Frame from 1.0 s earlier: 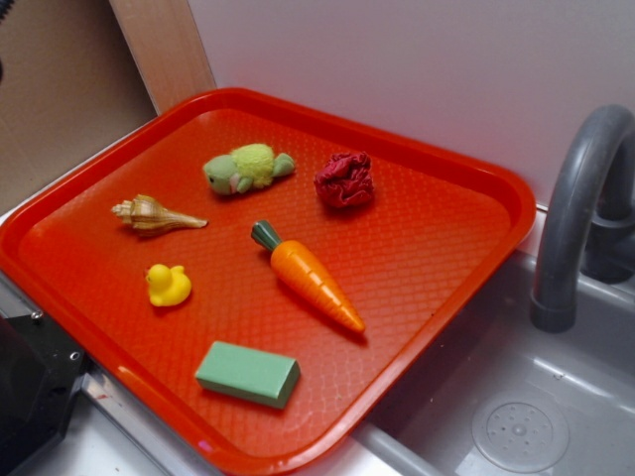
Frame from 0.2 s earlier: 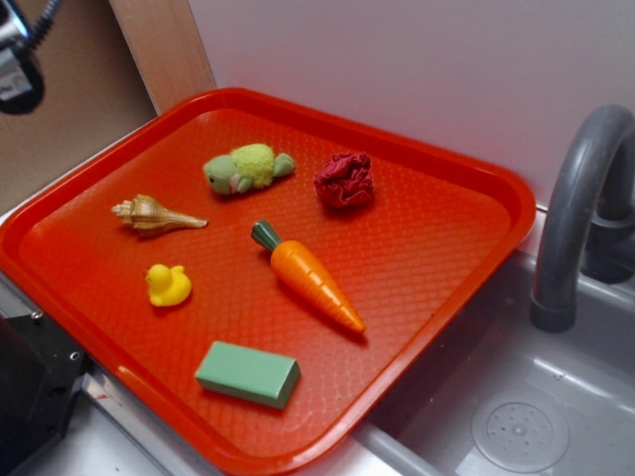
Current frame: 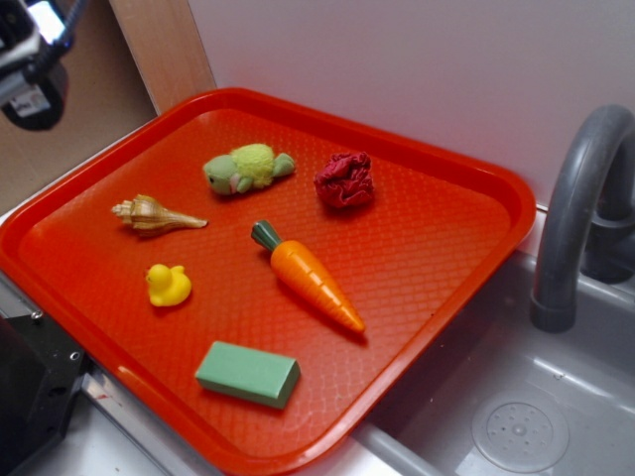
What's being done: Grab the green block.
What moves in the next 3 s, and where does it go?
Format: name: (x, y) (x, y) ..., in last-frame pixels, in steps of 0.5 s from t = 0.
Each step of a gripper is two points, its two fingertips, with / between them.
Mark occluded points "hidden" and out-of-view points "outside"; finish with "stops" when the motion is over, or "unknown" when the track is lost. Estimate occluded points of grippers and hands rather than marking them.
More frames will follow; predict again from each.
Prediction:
green block: (248, 374) (248, 374) (248, 374) (252, 368) (259, 357) (180, 231) (98, 50)
robot's right gripper: (64, 37)/(56, 86) (134, 155)/(76, 227) (180, 224)/(134, 305) (245, 305)/(210, 384) (266, 334)/(242, 400) (197, 217)/(181, 266) (98, 30)/(117, 65)

